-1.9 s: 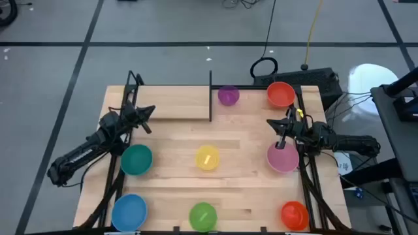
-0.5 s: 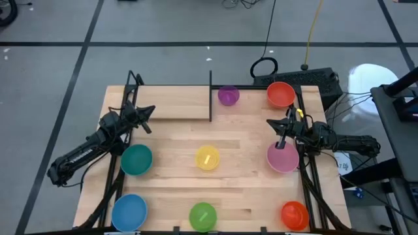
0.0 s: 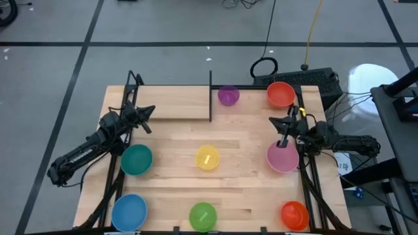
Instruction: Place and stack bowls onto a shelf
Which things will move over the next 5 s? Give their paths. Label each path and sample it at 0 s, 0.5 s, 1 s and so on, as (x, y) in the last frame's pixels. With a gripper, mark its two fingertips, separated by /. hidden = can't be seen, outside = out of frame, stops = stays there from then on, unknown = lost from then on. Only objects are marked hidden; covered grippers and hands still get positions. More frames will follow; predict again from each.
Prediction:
robot's right gripper: (268, 120)/(268, 120) (281, 102)/(281, 102) (306, 86)/(306, 86) (303, 81)/(303, 81) (291, 76)/(291, 76) (279, 81)/(279, 81) (267, 109)/(267, 109) (268, 128)/(270, 124) (279, 141)/(280, 136) (279, 147)/(280, 142) (277, 144)/(277, 139)

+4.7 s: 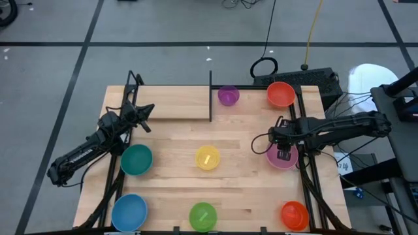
pink bowl: (282, 154) (282, 153) (282, 152) (282, 153) (282, 154) (276, 152) (268, 149) (253, 138) (226, 118) (199, 97) (196, 97)
robot's left gripper: (155, 105)/(155, 105) (155, 105)/(155, 105) (155, 104)/(155, 104) (155, 104)/(155, 104) (154, 104)/(155, 104) (154, 104)/(155, 104) (154, 104)/(155, 104) (147, 97)/(147, 97) (144, 95)/(144, 95) stops
robot's right gripper: (279, 145)/(279, 141) (276, 143)/(276, 138) (276, 142)/(277, 137) (276, 142)/(277, 137) (273, 143)/(272, 138) (273, 141)/(272, 136) (268, 138)/(268, 138) (253, 120)/(253, 120) (229, 93)/(229, 93) (199, 79)/(199, 79) (193, 82)/(193, 82)

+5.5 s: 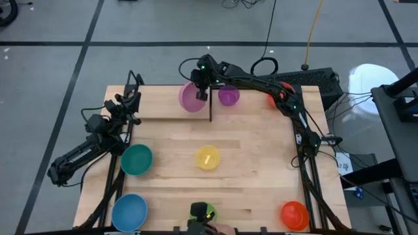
robot's left gripper: (141, 93)/(142, 93) (141, 93)/(142, 93) (141, 93)/(142, 93) (141, 93)/(142, 93) (141, 93)/(142, 93) (142, 93)/(142, 94) (140, 93)/(140, 93) (146, 98)/(146, 99) (140, 105)/(141, 106) (141, 121)/(141, 121) (136, 134)/(137, 135)
robot's right gripper: (193, 84)/(193, 84) (193, 86)/(193, 86) (195, 89)/(195, 89) (195, 86)/(195, 86) (195, 88)/(195, 86) (191, 86)/(191, 83) (189, 83)/(189, 81) (197, 71)/(197, 68) (235, 64)/(236, 61) (246, 65)/(247, 61) (246, 65)/(247, 61)

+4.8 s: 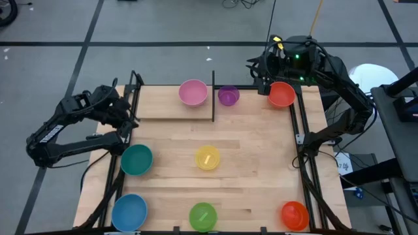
teal bowl: (137, 160) (137, 160) (137, 160) (137, 160) (137, 160) (137, 160) (149, 155) (160, 112) (174, 87) (184, 85) (188, 89)
robot's left gripper: (139, 126)/(139, 127) (136, 143)/(138, 144) (146, 154)/(148, 155) (149, 159)/(151, 160) (149, 165)/(152, 167) (151, 169)/(153, 170) (161, 161)/(161, 161) (168, 119)/(168, 119) (183, 94)/(183, 94) (191, 96)/(191, 96) (193, 101)/(193, 101)

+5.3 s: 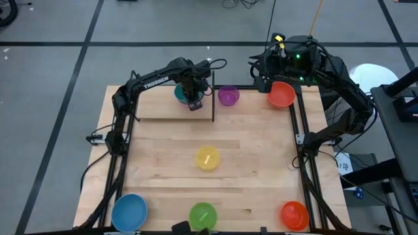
robot's left gripper: (193, 101)/(194, 102) (192, 97)/(194, 99) (192, 92)/(192, 92) (195, 96)/(195, 96) (193, 103)/(193, 103) (187, 91)/(187, 91) (165, 92)/(166, 92) (160, 91)/(160, 91) stops
robot's right gripper: (249, 61)/(250, 58) (249, 61)/(250, 58) (249, 61)/(250, 58) (249, 61)/(250, 58) (249, 61)/(250, 58) (250, 64)/(251, 60) (262, 72)/(263, 69) (262, 89)/(264, 87) (267, 93)/(269, 91) (269, 98)/(271, 97) (267, 101)/(268, 99)

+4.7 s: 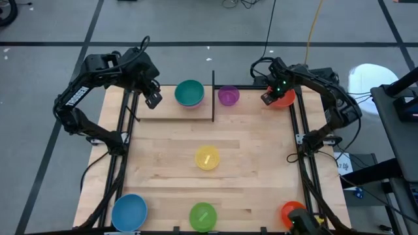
red bowl: (281, 95) (281, 94) (279, 87) (271, 65) (244, 67) (213, 77) (201, 81) (200, 83) (203, 98) (198, 92) (198, 95)
robot's left gripper: (160, 90)/(160, 91) (160, 90)/(160, 91) (160, 90)/(160, 91) (160, 90)/(160, 91) (160, 90)/(160, 91) (160, 90)/(160, 91) (161, 88)/(161, 88) (162, 86)/(163, 89) (172, 92)/(171, 97) (172, 96)/(171, 101) (171, 98)/(169, 103)
robot's right gripper: (269, 100)/(270, 99) (266, 103)/(268, 102) (268, 95)/(268, 95) (264, 80)/(264, 80) (229, 70)/(229, 70) (208, 96)/(208, 96) (207, 99)/(207, 99) (206, 98)/(206, 98) (215, 115)/(215, 115) (202, 105)/(202, 105) (207, 110)/(207, 110)

